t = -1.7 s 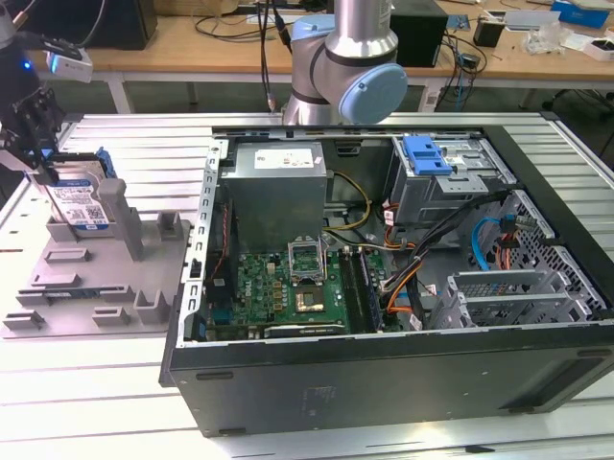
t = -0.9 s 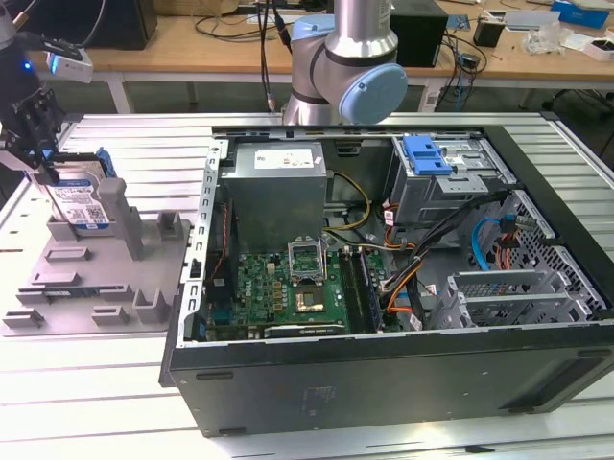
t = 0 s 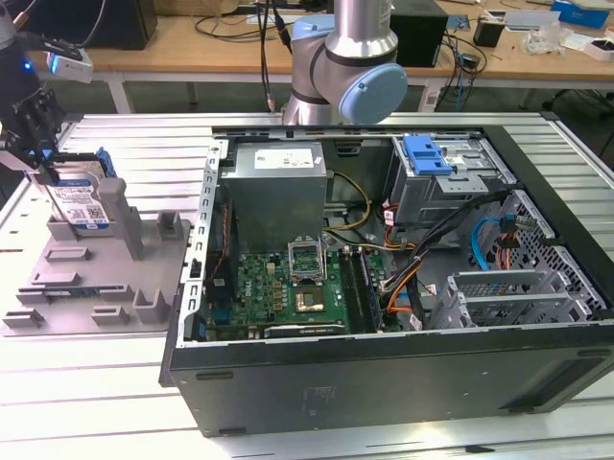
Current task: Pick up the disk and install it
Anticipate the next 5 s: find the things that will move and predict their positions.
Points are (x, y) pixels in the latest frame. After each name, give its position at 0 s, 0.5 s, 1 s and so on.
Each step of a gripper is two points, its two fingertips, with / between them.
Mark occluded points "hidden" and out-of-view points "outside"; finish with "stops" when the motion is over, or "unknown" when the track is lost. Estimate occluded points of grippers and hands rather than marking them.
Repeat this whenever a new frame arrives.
hard disk in blue caddy: (83, 195) (81, 191) (79, 186) (76, 181) (73, 177) (71, 173) (68, 169) (65, 162) (62, 155) (58, 148) (55, 141)
gripper: (54, 170)/(46, 183) (54, 170)/(47, 183) (48, 159)/(40, 172) (46, 155)/(38, 168) (43, 151)/(35, 164) (41, 146)/(32, 159) (38, 141)/(29, 153) (35, 135)/(26, 147) (30, 127)/(21, 139) (26, 119)/(16, 131) (22, 111)/(12, 123)

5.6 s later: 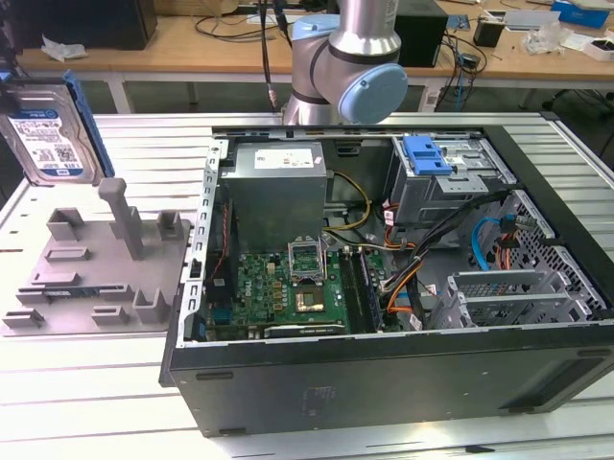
hard disk in blue caddy: (50, 131) (45, 120) (40, 109) (35, 98) (28, 83) (24, 73) (23, 71) (23, 71) (23, 72) (25, 73) (30, 76)
gripper: (16, 100)/(5, 112) (10, 89)/outside (3, 75)/outside outside outside outside outside outside outside outside outside

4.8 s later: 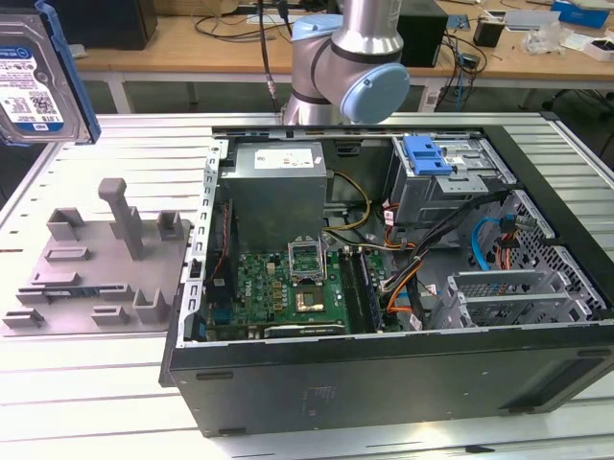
hard disk in blue caddy: (27, 75) (36, 77) (45, 80) (54, 81) (67, 83) (79, 86) (93, 89) (108, 94) (122, 101) (135, 108) (147, 114)
gripper: outside outside (5, 43)/outside (15, 45)/(2, 56) (26, 46)/(14, 58) (39, 48)/(28, 60) (54, 50)/(43, 62) (70, 54)/(60, 67) (84, 60)/(74, 74) (99, 67)/(89, 82) (112, 73)/(103, 88)

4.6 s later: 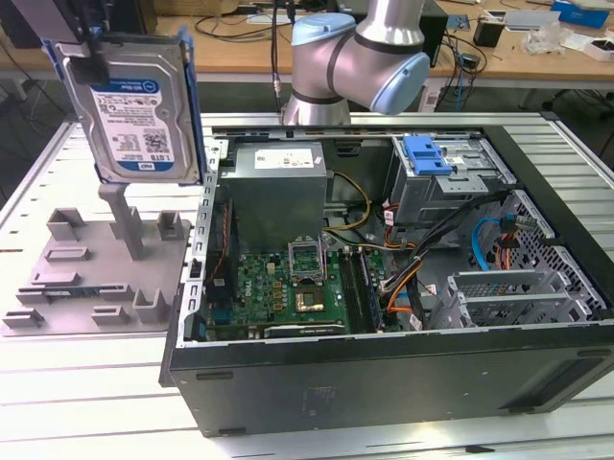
hard disk in blue caddy: (137, 109) (150, 115) (172, 122) (202, 131) (231, 138) (271, 147) (304, 155) (345, 162) (372, 167) (379, 169) (386, 170)
gripper: (101, 69)/(92, 83) (116, 75)/(107, 90) (136, 82)/(128, 98) (167, 91)/(160, 108) (197, 98)/(193, 116) (237, 107)/(235, 126) (269, 113)/(269, 132) (310, 120)/(312, 140) (347, 126)/(353, 147) (362, 127)/(368, 148) (362, 127)/(368, 148)

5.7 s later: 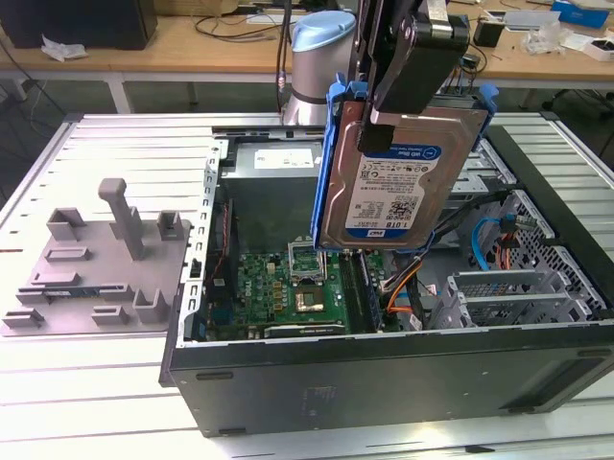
hard disk in blue caddy: (395, 172) (395, 170) (397, 168) (401, 166) (404, 167) (409, 169) (421, 173) (440, 177) (459, 181) (483, 187) (506, 193)
gripper: (362, 127)/(368, 148) (362, 125)/(368, 147) (363, 123)/(369, 144) (367, 123)/(373, 144) (372, 125)/(378, 146) (375, 126)/(382, 148) (387, 130)/(395, 152) (410, 134)/(419, 157) (429, 138)/(440, 162) (453, 144)/(466, 168) (474, 148)/(488, 173)

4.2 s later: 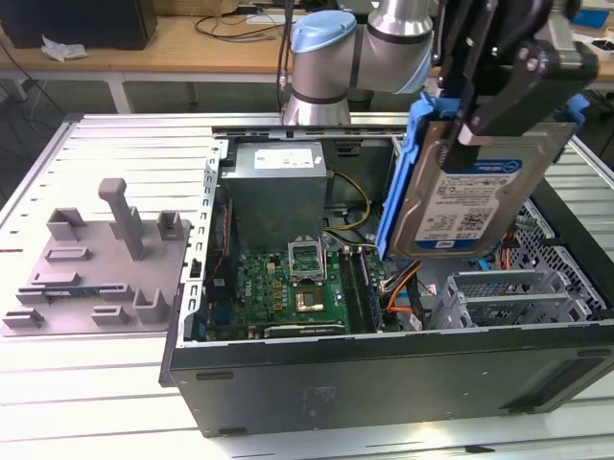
hard disk in blue caddy: (470, 184) (492, 189) (509, 194) (516, 195) (518, 194) (524, 195) (534, 196) (544, 198) (554, 199) (558, 200) (562, 200)
gripper: (440, 141)/(452, 164) (461, 146)/(475, 170) (484, 150)/(498, 175) (488, 151)/(503, 176) (487, 149)/(502, 174) (496, 150)/(511, 175) (502, 153)/(517, 178) (514, 155)/(528, 180) (528, 156)/(543, 181) (532, 157)/(548, 183) (535, 159)/(551, 184)

